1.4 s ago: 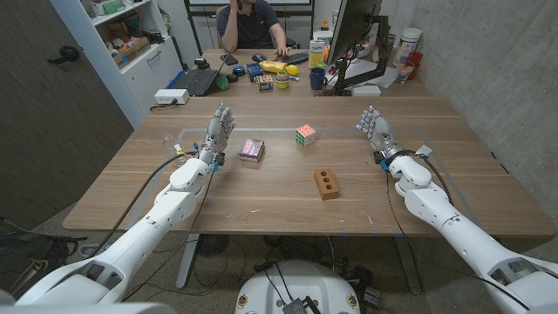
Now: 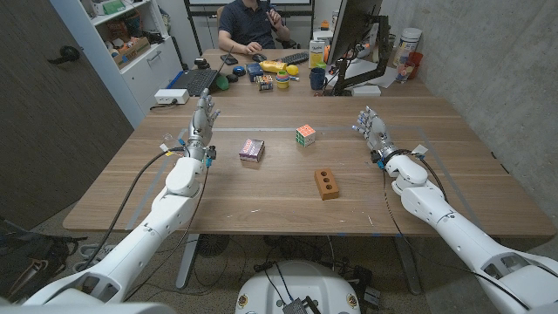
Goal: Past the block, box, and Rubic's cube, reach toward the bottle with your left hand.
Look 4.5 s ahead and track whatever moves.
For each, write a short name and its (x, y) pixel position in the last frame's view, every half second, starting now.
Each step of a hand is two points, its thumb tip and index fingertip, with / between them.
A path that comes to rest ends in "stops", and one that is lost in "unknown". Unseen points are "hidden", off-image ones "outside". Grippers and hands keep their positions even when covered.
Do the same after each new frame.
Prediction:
left robot hand: (219, 111)/(209, 96) (198, 89)/(192, 78) (186, 80)/(177, 67) (184, 81)/(172, 62) (185, 87)/(173, 64) (188, 99)/(173, 73) (196, 119)/(180, 95) (200, 131)/(188, 113) (197, 137)/(190, 123) (194, 142)/(191, 132)

